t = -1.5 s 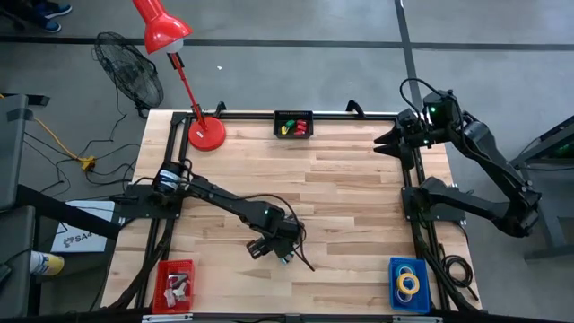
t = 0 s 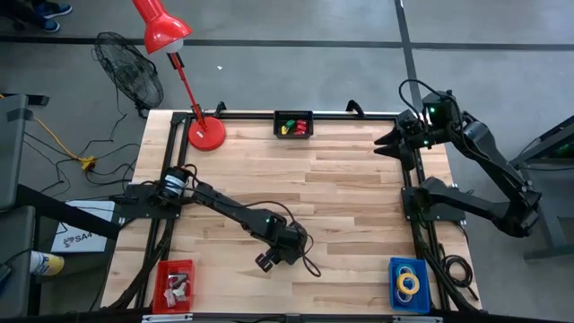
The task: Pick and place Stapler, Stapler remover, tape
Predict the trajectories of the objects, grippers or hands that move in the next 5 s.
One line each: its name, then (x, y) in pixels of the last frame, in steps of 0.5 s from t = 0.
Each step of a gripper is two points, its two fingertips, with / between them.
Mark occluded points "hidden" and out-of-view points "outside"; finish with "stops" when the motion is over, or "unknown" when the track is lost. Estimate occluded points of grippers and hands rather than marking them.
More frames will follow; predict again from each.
robot's left gripper: (292, 252)/(285, 259) (288, 253)/(285, 257) (245, 244)/(242, 248) (204, 267)/(200, 272) (173, 278)/(171, 284) (180, 273)/(177, 281) (184, 254)/(177, 272) (221, 187)/(222, 203) (239, 153)/(243, 164) (238, 149)/(242, 158) (226, 150)/(231, 158)
robot's right gripper: (373, 151)/(374, 144) (374, 152)/(374, 145) (374, 153)/(374, 146) (374, 152)/(374, 145) (373, 150)/(373, 143) (373, 150)/(373, 143) (373, 150)/(373, 143) (375, 138)/(379, 132) (375, 140)/(375, 133) (372, 135)/(372, 130) (368, 140)/(368, 135)

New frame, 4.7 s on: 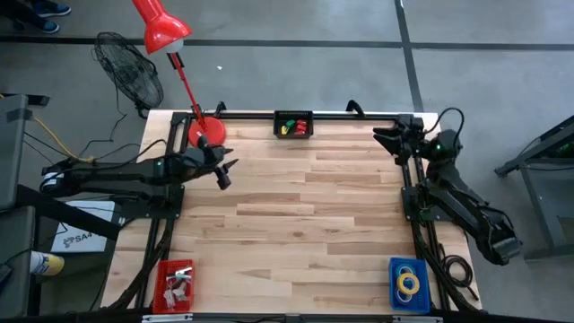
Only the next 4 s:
robot's left gripper: (234, 149)/(239, 158) (220, 150)/(225, 158) (205, 146)/(211, 154) (198, 141)/(205, 148) (193, 141)/(200, 147) (209, 146)/(215, 153) (217, 153)/(222, 162) (221, 157)/(225, 166) (224, 163)/(226, 172)
robot's right gripper: (373, 134)/(373, 129) (363, 145)/(363, 140) (368, 145)/(368, 139) (367, 146)/(370, 141) (369, 149)/(372, 143) (369, 147)/(373, 142) (369, 149)/(371, 144) stops

